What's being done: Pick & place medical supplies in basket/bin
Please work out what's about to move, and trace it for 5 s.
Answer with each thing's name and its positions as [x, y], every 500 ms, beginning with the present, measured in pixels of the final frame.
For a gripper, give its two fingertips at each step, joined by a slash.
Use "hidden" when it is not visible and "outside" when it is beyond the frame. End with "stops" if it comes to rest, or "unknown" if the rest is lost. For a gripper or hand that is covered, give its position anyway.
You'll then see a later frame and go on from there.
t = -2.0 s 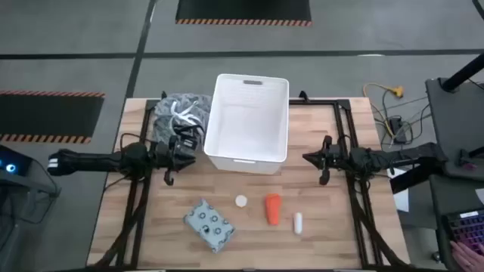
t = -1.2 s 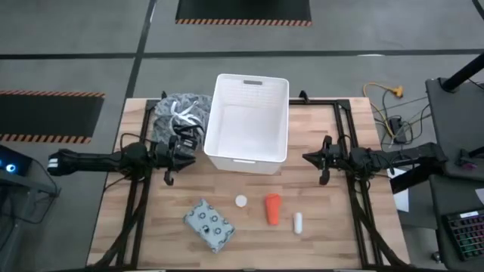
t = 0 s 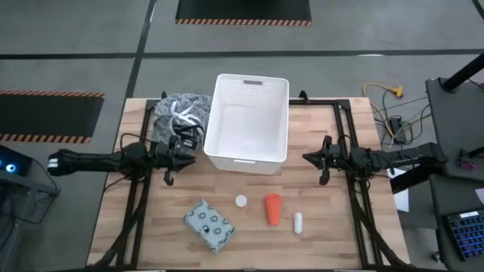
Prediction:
white gauze roll: [298, 223] [298, 223] [298, 223] [298, 223] [298, 223] [298, 223] hidden hidden [280, 183] [273, 141] [262, 133]
robot's right gripper: [302, 156]/[302, 156] [302, 156]/[302, 156] [306, 149]/[306, 149] [306, 153]/[305, 150] [288, 190]/[292, 188] [295, 219]/[304, 216] [291, 222]/[303, 218] [297, 224]/[303, 222] [280, 199]/[281, 198] [272, 134]/[273, 133] [260, 136]/[261, 135]

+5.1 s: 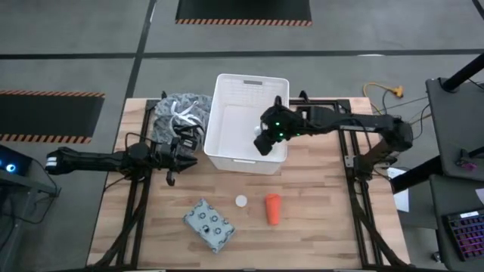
white gauze roll: [260, 134] [259, 132] hidden hidden hidden hidden hidden hidden [244, 136] stops
robot's right gripper: [258, 137]/[260, 136] [256, 138]/[257, 137] [254, 128]/[255, 126] [245, 119]/[246, 117] [245, 134]/[246, 132] [245, 140]/[246, 137] [244, 140]/[248, 131] [244, 126]/[250, 117] [263, 143]/[271, 132] [273, 189]/[282, 180] [277, 199]/[288, 194]

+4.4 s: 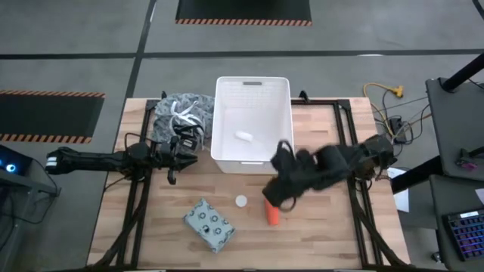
orange bandage roll: [273, 209] [273, 209] [273, 209] [273, 209] [273, 208] [274, 208] [272, 201] [264, 168] [257, 135] [254, 115] [256, 117]
robot's right gripper: [270, 182]/[279, 173] [281, 196]/[291, 190] [271, 206]/[281, 202] [266, 209]/[279, 204] [262, 209]/[276, 205] [268, 207]/[279, 204] [265, 209]/[270, 206] [241, 177]/[245, 171] [238, 122]/[242, 116] [248, 114]/[253, 110] [249, 117]/[254, 112]

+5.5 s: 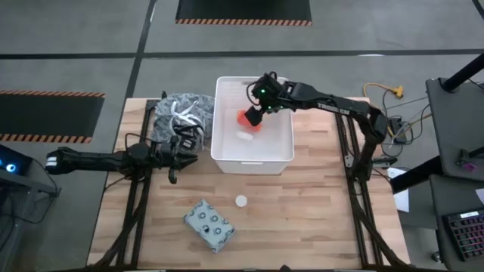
pill bottle with white cap: [241, 201] [241, 201] [241, 201] [241, 201] [241, 201] [241, 201] [241, 201] [241, 201] [241, 200] [239, 200] [227, 196]
robot's right gripper: [249, 113]/[259, 104] [241, 135]/[243, 120] [238, 188]/[233, 172] [241, 204]/[237, 190] [241, 210]/[237, 197] [236, 212]/[232, 200] [237, 207]/[234, 195] [242, 207]/[238, 195] [242, 206]/[239, 196] [239, 206]/[237, 197] [227, 202]/[225, 193]

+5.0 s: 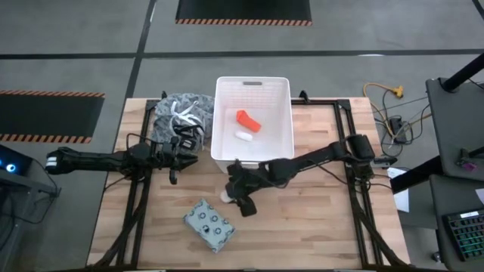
pill bottle with white cap: [227, 196] [215, 168] [229, 128] [250, 113] [257, 125] [258, 128] [263, 131] stops
robot's right gripper: [227, 202]/[225, 193] [215, 174]/[213, 164] [230, 135]/[230, 125] [248, 119]/[251, 112] [256, 131]/[259, 125] [254, 132]/[259, 124] [247, 119]/[252, 110] [233, 141]/[233, 128] [235, 188]/[232, 174] [264, 172]/[263, 166] [302, 161]/[301, 159]

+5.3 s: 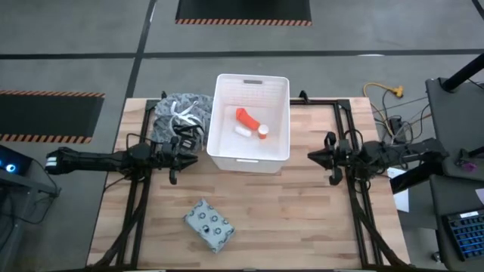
robot's left gripper: [197, 159]/[197, 160] [197, 157]/[197, 158] [186, 136]/[185, 142] [196, 139]/[193, 149] [210, 160]/[207, 170] [218, 210]/[215, 221] [210, 240]/[205, 250] [207, 239]/[204, 249] [211, 236]/[208, 247] [207, 234]/[204, 243] [209, 233]/[206, 243]

